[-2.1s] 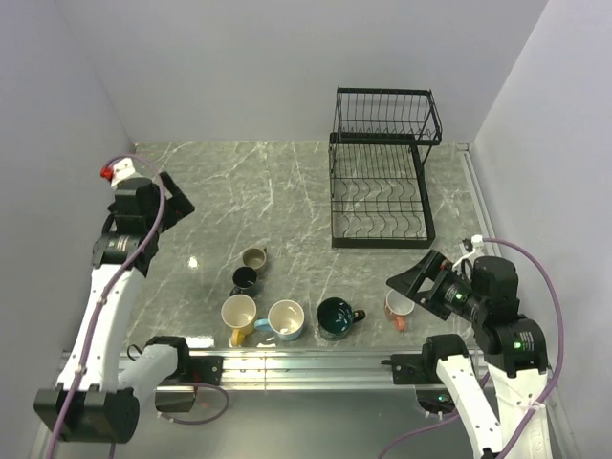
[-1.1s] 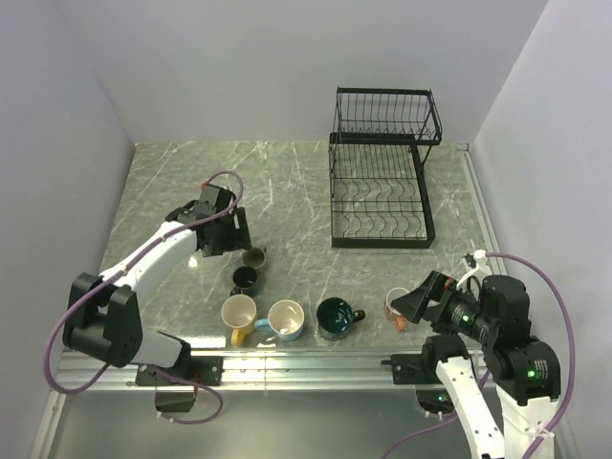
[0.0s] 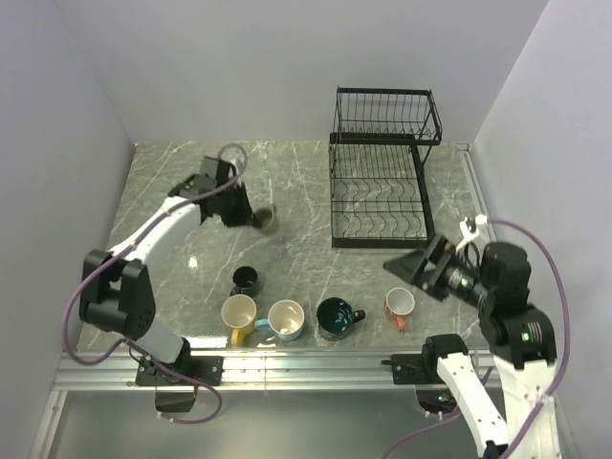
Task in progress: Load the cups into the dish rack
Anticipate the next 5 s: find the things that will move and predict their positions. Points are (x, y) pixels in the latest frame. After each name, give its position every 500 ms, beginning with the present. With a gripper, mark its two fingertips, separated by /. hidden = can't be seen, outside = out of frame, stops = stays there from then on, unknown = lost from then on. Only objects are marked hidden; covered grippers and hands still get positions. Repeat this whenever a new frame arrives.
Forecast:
small beige mug: (266, 221) (317, 187) (331, 188) (341, 187) (350, 184) (343, 193) (350, 183) (399, 93) (414, 111) (409, 116) (409, 117)
robot's left gripper: (258, 223)/(258, 223) (317, 191)/(317, 191) (337, 193)/(337, 193) (352, 188)/(352, 188) (355, 191)/(355, 191) (352, 208)/(355, 199) (305, 206)/(314, 193) (263, 225)/(281, 216) (261, 248)/(280, 240) (271, 239)/(289, 231) (272, 236)/(290, 229)
robot's right gripper: (385, 262)/(404, 275) (367, 187)/(368, 199) (348, 182)/(348, 192) (349, 178)/(354, 186) (349, 181)/(355, 188) (343, 189)/(350, 196) (352, 178)/(362, 184) (398, 84)/(420, 96) (410, 103)/(431, 114) (406, 107)/(424, 117) (399, 106)/(427, 119)

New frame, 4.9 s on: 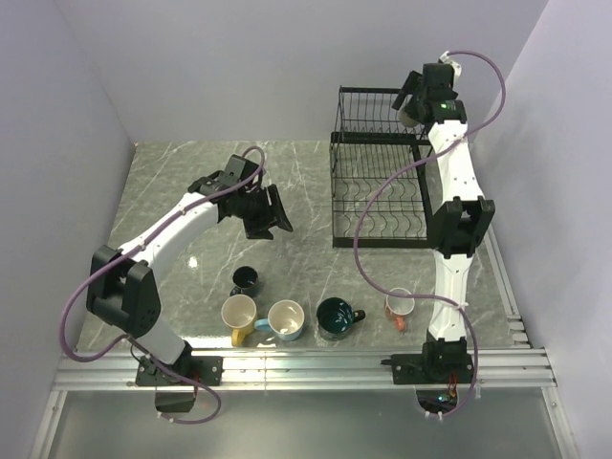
dark blue mug: (245, 281) (245, 281) (245, 281) (245, 281) (245, 281) (247, 281) (248, 280) (282, 217) (308, 167) (325, 158) (328, 155)
robot's left gripper: (273, 236)/(291, 229) (271, 234)/(289, 226) (235, 234)/(253, 229) (237, 253)/(253, 250) (242, 265)/(258, 262) (250, 277)/(262, 275) (260, 279)/(261, 279) (285, 204)/(285, 204) (300, 159)/(300, 158) (314, 152)/(314, 151) (317, 149)/(317, 149)
robot's right gripper: (401, 105)/(427, 118) (405, 105)/(434, 117) (404, 80)/(438, 93) (359, 133)/(394, 140) (369, 140)/(404, 148) (370, 149)/(406, 156) (372, 153)/(408, 159) (348, 128)/(381, 132) (332, 147)/(355, 147) (328, 161)/(350, 162) (324, 159)/(344, 161)

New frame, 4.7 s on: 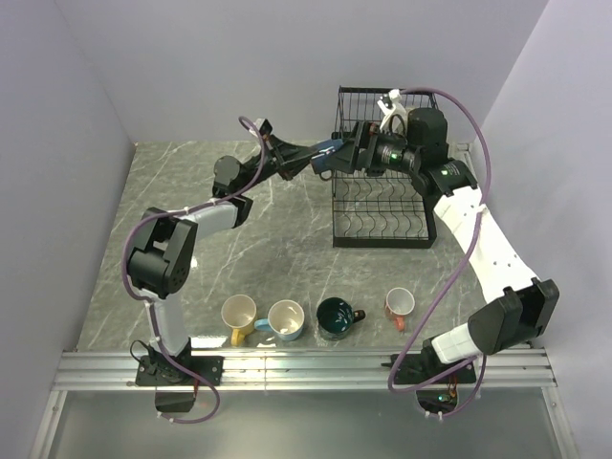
dark blue mug: (328, 157) (327, 153) (333, 148) (342, 143) (342, 140) (342, 148) (360, 123) (374, 111) (384, 108) (385, 114) (385, 117)
robot's left gripper: (319, 151)/(319, 151) (317, 147)/(316, 147) (328, 148)/(328, 148) (332, 138)/(332, 138) (332, 136)/(332, 136) (328, 151)/(326, 148) (320, 159)/(316, 153) (289, 183)/(289, 180) (255, 208)/(259, 204) (244, 213)/(248, 210) (244, 214)/(248, 211)
robot's right gripper: (324, 161)/(345, 163) (325, 159)/(345, 161) (337, 145)/(353, 147) (337, 141)/(349, 143) (342, 133)/(350, 138) (340, 141)/(348, 147) (357, 125)/(366, 131) (392, 73)/(413, 84) (379, 96)/(400, 105) (381, 102)/(402, 112) (381, 105)/(403, 114)

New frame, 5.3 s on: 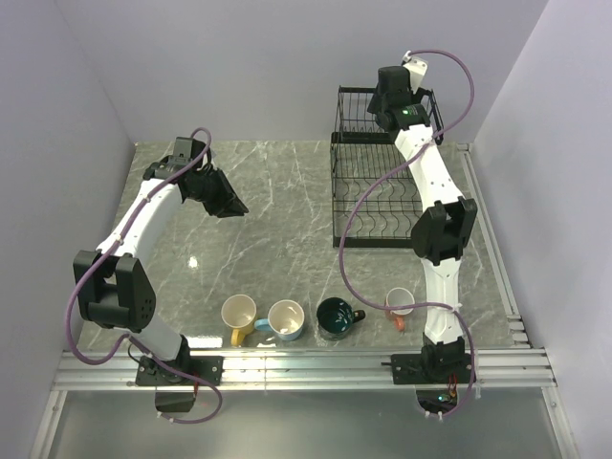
salmon pink mug: (399, 306) (399, 306) (399, 306) (399, 306) (399, 306) (399, 306) (399, 302) (390, 268) (352, 185) (339, 153) (337, 146)
robot's left gripper: (243, 213)/(247, 211) (244, 213)/(247, 211) (243, 216)/(247, 213) (255, 223)/(259, 220) (276, 229)/(279, 227) (280, 232)/(284, 230) (282, 233)/(285, 231) (283, 228)/(291, 223) (311, 184)/(318, 170) (312, 169)/(314, 154) (315, 162)/(315, 153)
robot's right gripper: (380, 105)/(402, 114) (373, 106)/(401, 117) (376, 88)/(408, 100) (410, 115)/(445, 132) (403, 256)/(432, 274) (406, 291)/(426, 307) (409, 307)/(413, 309) (412, 263)/(412, 263) (365, 183)/(366, 183) (348, 160)/(348, 161) (344, 150)/(344, 151)

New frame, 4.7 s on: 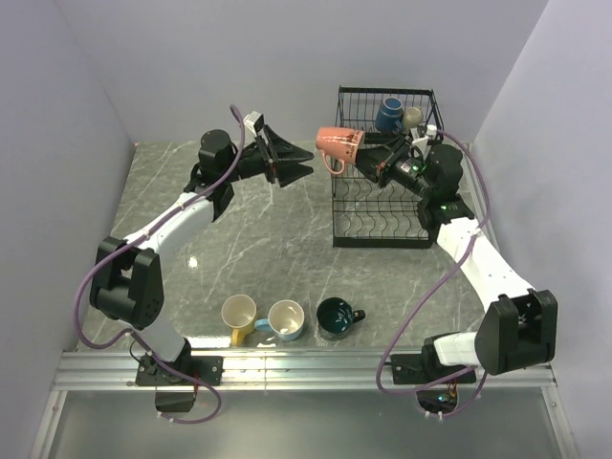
salmon pink mug: (339, 146) (336, 146) (332, 145) (325, 143) (318, 140) (320, 144) (321, 157) (321, 183) (321, 212) (334, 240) (336, 236)
robot's left gripper: (312, 169)/(313, 156) (319, 156)/(319, 148) (323, 160)/(328, 152) (299, 163)/(306, 154) (315, 160)/(317, 157) (315, 156)/(317, 155) (312, 170)/(314, 170) (317, 211)/(317, 211) (309, 231)/(310, 231) (320, 254)/(321, 254) (319, 248)/(321, 248)
robot's right gripper: (347, 153)/(347, 154) (342, 152)/(342, 152) (336, 155)/(336, 156) (335, 150)/(335, 151) (322, 150)/(322, 151) (323, 142)/(322, 149) (372, 167)/(378, 182) (359, 141)/(357, 153) (322, 188)/(318, 196) (318, 214)/(315, 220) (322, 242)/(320, 246)

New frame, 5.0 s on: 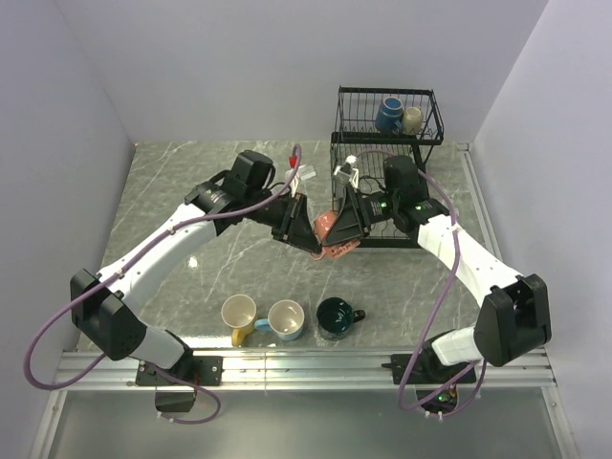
salmon pink mug: (336, 235) (335, 241) (339, 253) (342, 262) (340, 262) (337, 260) (329, 257) (323, 254) (315, 249) (304, 242) (308, 243)
robot's left gripper: (319, 250)/(321, 250) (320, 260)/(322, 260) (324, 270)/(326, 271) (324, 272)/(325, 273) (324, 273)/(325, 274) (319, 266)/(322, 267) (305, 247)/(310, 247) (307, 244)/(308, 244) (296, 235)/(297, 235) (287, 227)/(288, 228) (291, 228)/(292, 228)
robot's right gripper: (322, 243)/(320, 247) (320, 248)/(320, 254) (323, 238)/(321, 245) (326, 246)/(325, 251) (327, 248)/(326, 251) (324, 245)/(325, 248) (323, 243)/(324, 247) (321, 238)/(323, 243) (320, 238)/(325, 246) (313, 243)/(322, 253) (306, 225)/(316, 235)

